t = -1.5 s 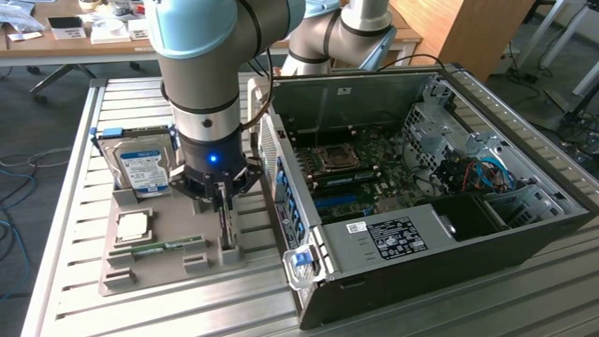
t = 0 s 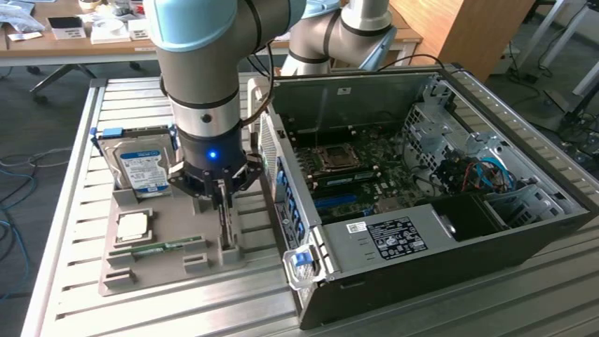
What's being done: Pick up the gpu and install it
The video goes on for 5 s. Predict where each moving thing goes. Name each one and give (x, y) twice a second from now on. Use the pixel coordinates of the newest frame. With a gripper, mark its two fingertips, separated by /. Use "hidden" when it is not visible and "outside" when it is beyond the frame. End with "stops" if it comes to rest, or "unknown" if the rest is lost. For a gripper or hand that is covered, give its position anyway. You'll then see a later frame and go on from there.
graphics card: (225, 212) (224, 208) (223, 205) (223, 202) (223, 201) (223, 200) (223, 200) (223, 198) (223, 196) (222, 193) (221, 190)
gripper: (229, 203)/(218, 205) (228, 200)/(218, 202) (228, 197)/(217, 199) (228, 194)/(217, 196) (227, 192)/(216, 194) (227, 192)/(216, 194) (227, 192)/(216, 194) (227, 191)/(216, 192) (227, 188)/(216, 190) (227, 185)/(215, 187) (226, 182)/(215, 184)

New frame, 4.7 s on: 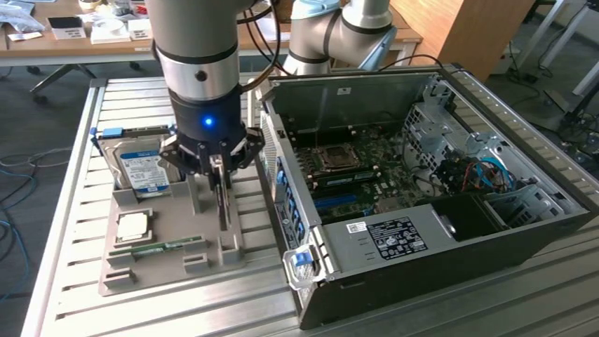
graphics card: (222, 192) (221, 189) (221, 187) (221, 187) (221, 186) (221, 184) (220, 180) (220, 177) (220, 175) stops
gripper: (227, 184)/(215, 186) (226, 181)/(215, 183) (226, 180)/(214, 181) (226, 180)/(214, 181) (226, 180)/(214, 181) (226, 177)/(214, 179) (225, 174)/(213, 175) (225, 170)/(213, 172) stops

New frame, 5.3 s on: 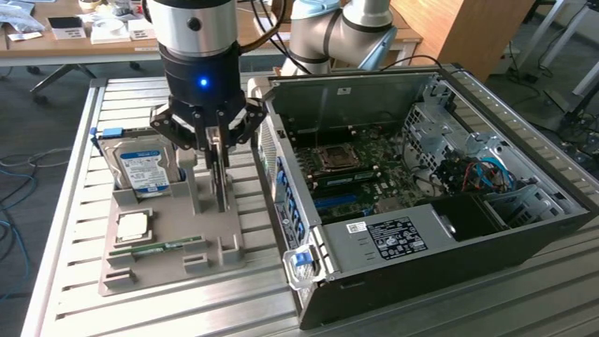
graphics card: (219, 168) (219, 167) (218, 165) (218, 163) (218, 158) (217, 155) (217, 155) (217, 152) (217, 149) stops
gripper: (224, 163)/(212, 164) (224, 162)/(212, 163) (224, 161)/(211, 163) (224, 158)/(211, 160) (223, 154)/(210, 155) (223, 151)/(210, 152) (223, 151)/(210, 152) (223, 150)/(210, 151) (222, 146)/(209, 147) stops

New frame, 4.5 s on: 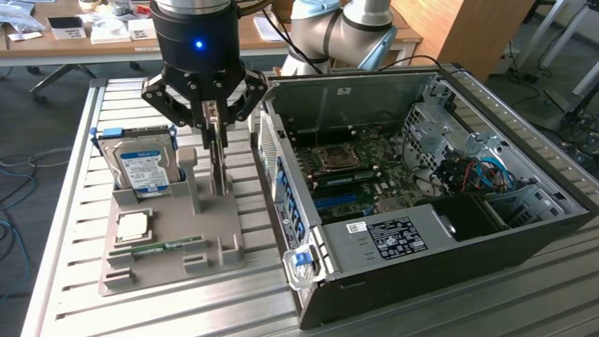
graphics card: (216, 146) (216, 145) (216, 143) (216, 140) (215, 138) (215, 138) (215, 136) (215, 135) stops
gripper: (222, 144)/(209, 145) (222, 144)/(209, 145) (222, 142)/(209, 143) (222, 138)/(208, 139) (221, 137)/(208, 138) (221, 136)/(208, 138) (221, 135)/(208, 136) stops

